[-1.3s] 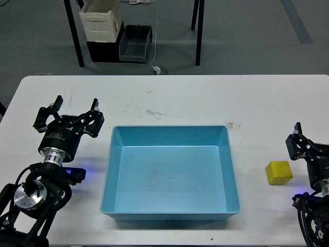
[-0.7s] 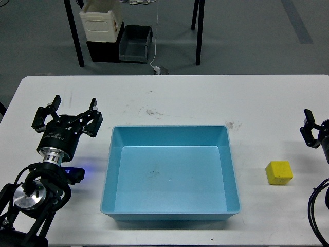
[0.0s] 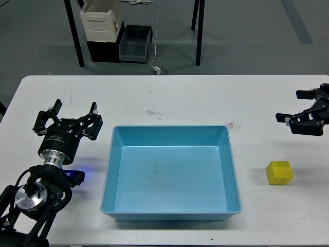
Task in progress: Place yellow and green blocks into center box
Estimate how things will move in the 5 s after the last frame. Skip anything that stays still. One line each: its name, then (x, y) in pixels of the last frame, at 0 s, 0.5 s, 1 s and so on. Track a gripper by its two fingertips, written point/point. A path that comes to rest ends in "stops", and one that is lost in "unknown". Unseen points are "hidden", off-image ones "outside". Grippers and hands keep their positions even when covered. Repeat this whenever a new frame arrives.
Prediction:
yellow block: (279, 173) (279, 173) (279, 173) (279, 173) (277, 171) (268, 159) (216, 131) (198, 157) (197, 176) stops
robot's left gripper: (63, 100)/(96, 104) (63, 101)/(95, 104) (63, 101)/(95, 104) (61, 101)/(93, 104) (60, 103)/(93, 105) (59, 102)/(91, 104) (46, 97)/(79, 99) outside/(37, 68) outside (9, 31)/outside (50, 136)/(30, 114)
robot's right gripper: (278, 112)/(297, 92) (271, 162)/(276, 132) (274, 183)/(275, 153) (273, 186)/(274, 160) (284, 184)/(285, 167) (278, 170)/(278, 170) (217, 111)/(217, 111) (203, 173)/(203, 147) (194, 171)/(198, 142) (173, 103)/(189, 82) (301, 67)/(299, 76)

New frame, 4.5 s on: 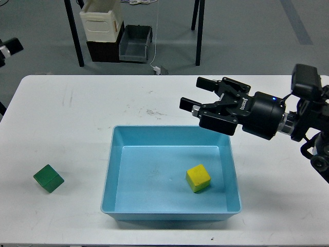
green block: (49, 179) (49, 179) (49, 179) (49, 179) (49, 179) (54, 160) (103, 120) (148, 144) (159, 160) (162, 169) (163, 173)
robot's left gripper: (15, 40)/outside (53, 142)/(33, 120) (51, 177)/(33, 155) (59, 182)/(43, 163) (63, 179)/(49, 165) (57, 173)/(53, 168) (93, 99)/(88, 95) (170, 143)/(167, 133) (165, 166)/(156, 139) (183, 67)/(174, 75) (72, 65)/(104, 88)
robot's right gripper: (181, 100)/(197, 81) (313, 69)/(308, 80) outside outside outside outside outside outside outside outside/(299, 96) (312, 91)/(273, 101)

